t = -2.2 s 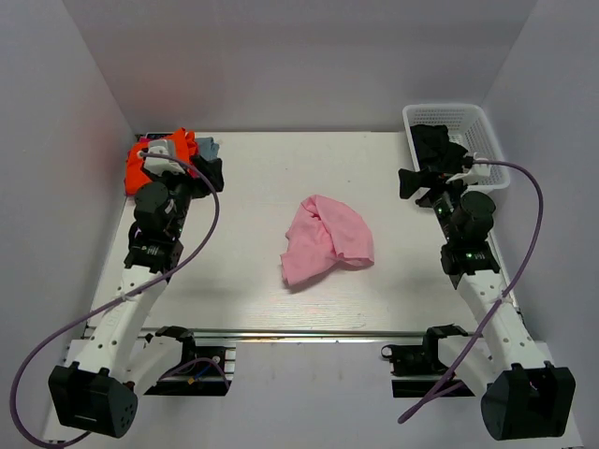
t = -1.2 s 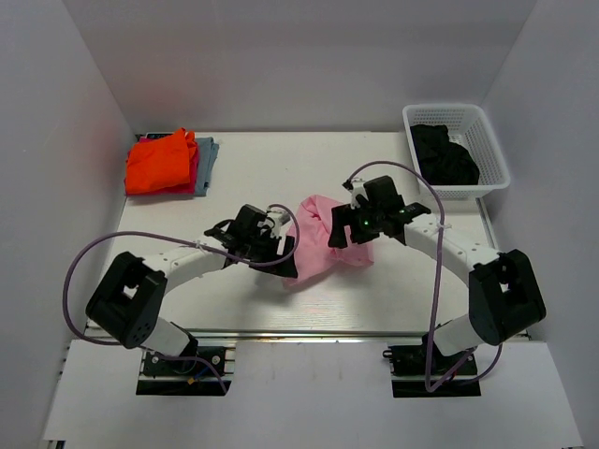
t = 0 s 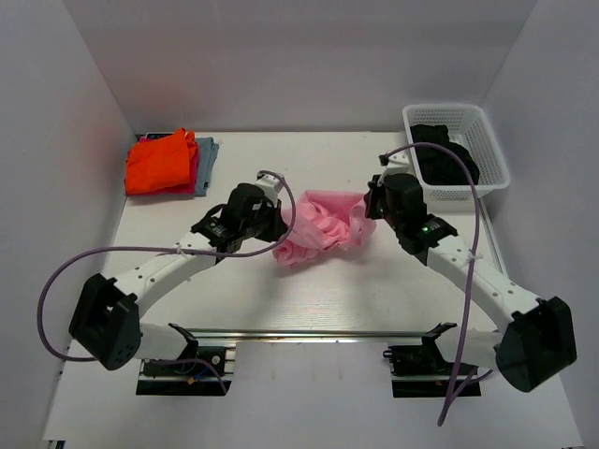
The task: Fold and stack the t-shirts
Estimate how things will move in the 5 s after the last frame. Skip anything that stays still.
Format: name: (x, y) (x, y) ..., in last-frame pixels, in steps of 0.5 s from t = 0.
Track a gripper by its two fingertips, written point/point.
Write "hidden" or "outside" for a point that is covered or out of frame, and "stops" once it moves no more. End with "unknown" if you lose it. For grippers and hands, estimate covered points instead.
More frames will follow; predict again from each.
pink t-shirt: (323, 224) (321, 199) (328, 169) (337, 178) (335, 215) (320, 231) (314, 216) (308, 213) stops
robot's left gripper: (286, 228)/(286, 228) (245, 176)/(245, 176) (207, 129)/(207, 129) (182, 137)/(182, 137) (211, 135)/(211, 135) (240, 175)/(240, 175) (232, 173)/(232, 173) (219, 159)/(244, 152) (206, 212)/(233, 201) (193, 261)/(218, 245) (192, 261)/(212, 247)
robot's right gripper: (366, 197)/(366, 197) (419, 154)/(419, 154) (460, 96)/(460, 96) (510, 94)/(510, 94) (478, 92)/(478, 92) (383, 141)/(383, 141) (364, 136)/(364, 136) (341, 134)/(366, 130) (355, 174)/(383, 175) (355, 269)/(381, 269) (356, 290)/(380, 292)

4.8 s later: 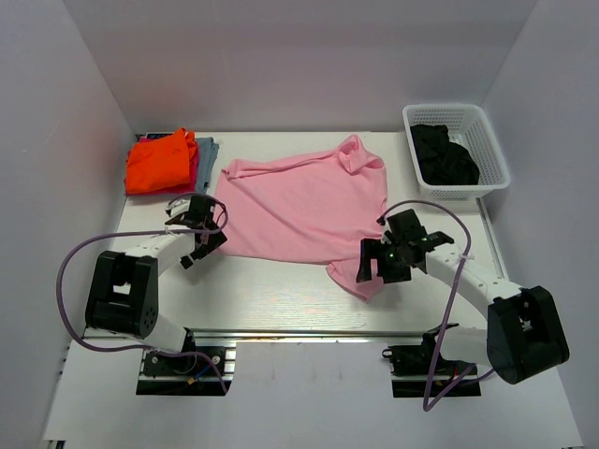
pink t-shirt: (308, 211) (308, 211) (308, 211) (307, 207) (306, 194) (313, 172) (327, 173) (342, 217) (330, 251) (313, 241) (312, 226)
robot's left gripper: (191, 261)/(215, 245) (197, 256)/(208, 248) (209, 246)/(209, 246) (220, 234)/(220, 234) (208, 160)/(208, 160) (164, 98)/(164, 98) (131, 94)/(131, 94) (112, 138)/(112, 138) (151, 158)/(151, 158) (191, 172)/(191, 172) (204, 159)/(204, 159)
robot's right gripper: (357, 280)/(383, 281) (354, 294)/(378, 297) (361, 294)/(364, 295) (368, 255)/(368, 255) (394, 160)/(394, 160) (450, 86)/(450, 86) (508, 81)/(508, 81) (563, 118)/(563, 118) (481, 132)/(481, 132) (411, 138)/(411, 138) (387, 133)/(387, 133)

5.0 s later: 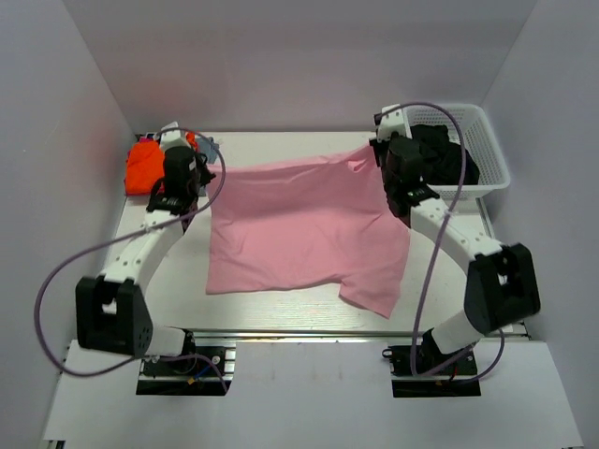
robot's left gripper: (203, 164)/(203, 164) (215, 147)/(215, 147) (225, 154)/(225, 154) (221, 171)/(221, 171) (216, 187)/(216, 187) (211, 211)/(221, 207) (208, 191)/(233, 181) (228, 194)/(251, 186) (224, 187)/(246, 177) (220, 175)/(244, 166) (196, 232)/(222, 218)
robot's right gripper: (389, 137)/(389, 137) (383, 123)/(383, 123) (376, 134)/(376, 134) (380, 159)/(380, 159) (384, 202)/(384, 202) (382, 228)/(392, 230) (366, 193)/(392, 198) (348, 191)/(370, 195) (355, 172)/(376, 178) (352, 162)/(375, 162) (356, 220)/(382, 220)

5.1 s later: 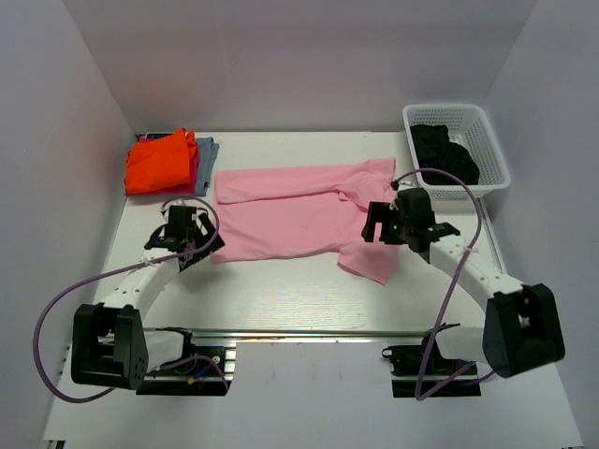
pink t-shirt: (312, 216) (312, 216) (312, 216) (312, 216) (311, 215) (308, 210) (309, 202) (310, 197) (309, 194) stops
robot's left gripper: (194, 259)/(219, 244) (203, 266)/(218, 257) (217, 259)/(217, 259) (216, 259)/(216, 259) (217, 255)/(217, 255) (222, 236)/(222, 236) (215, 218)/(215, 218) (213, 204)/(213, 204) (214, 199)/(214, 199) (200, 202)/(222, 187) (209, 184)/(233, 172)
robot's right gripper: (363, 233)/(389, 234) (363, 243)/(389, 245) (369, 259)/(396, 263) (368, 275)/(382, 278) (379, 273)/(379, 273) (375, 233)/(375, 233) (382, 195)/(382, 195) (381, 175)/(381, 175) (376, 162)/(376, 162) (361, 156)/(374, 159) (348, 171)/(370, 173)

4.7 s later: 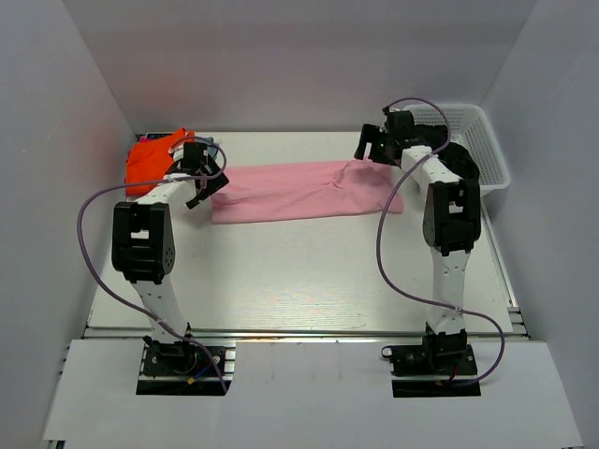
pink t-shirt: (308, 191) (308, 191) (306, 193) (303, 212) (301, 226) (301, 224) (301, 224) (301, 224) (302, 224) (303, 223) (302, 213)
robot's left gripper: (199, 201)/(221, 185) (220, 184)/(243, 174) (233, 207)/(256, 199) (297, 278)/(317, 278) (309, 287)/(330, 293) (291, 258)/(316, 267) (248, 280)/(277, 281) (257, 294)/(282, 294) (266, 299)/(279, 300) (271, 305)/(271, 305) (279, 282)/(279, 282)
robot's right gripper: (356, 156)/(379, 160) (343, 175)/(364, 178) (343, 174)/(364, 181) (308, 160)/(325, 161) (293, 170)/(309, 167) (300, 151)/(319, 145) (334, 225)/(356, 224) (331, 292)/(349, 294) (330, 300)/(342, 304) (336, 303)/(336, 303) (329, 278)/(329, 278)

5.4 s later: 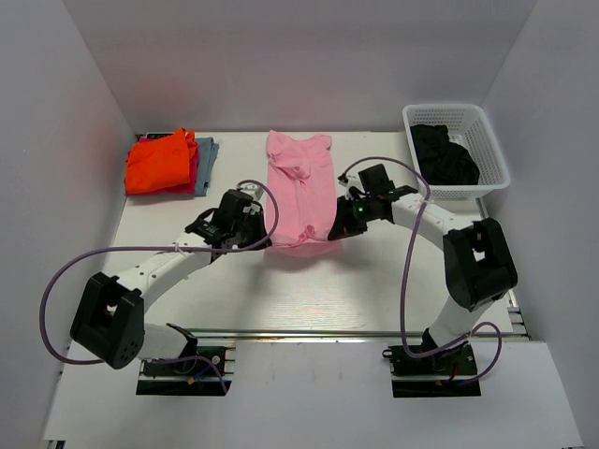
pink t-shirt: (301, 195) (302, 185) (303, 183) (303, 181) (301, 178) (302, 177) (302, 176) stops
robot's left gripper: (271, 243)/(271, 243) (270, 209)/(270, 209) (272, 197)/(272, 197) (273, 186)/(273, 186) (267, 180)/(272, 179) (257, 165)/(277, 163) (276, 194)/(293, 197) (290, 212)/(305, 216) (286, 211)/(303, 215) (256, 204)/(279, 203) (261, 218)/(278, 217)
robot's right gripper: (329, 238)/(329, 238) (334, 200)/(334, 200) (331, 185)/(331, 185) (330, 179)/(330, 179) (327, 174)/(329, 175) (322, 158)/(337, 158) (303, 182)/(318, 179) (286, 165)/(300, 165) (294, 154)/(309, 155) (334, 171)/(354, 174) (331, 203)/(347, 209)

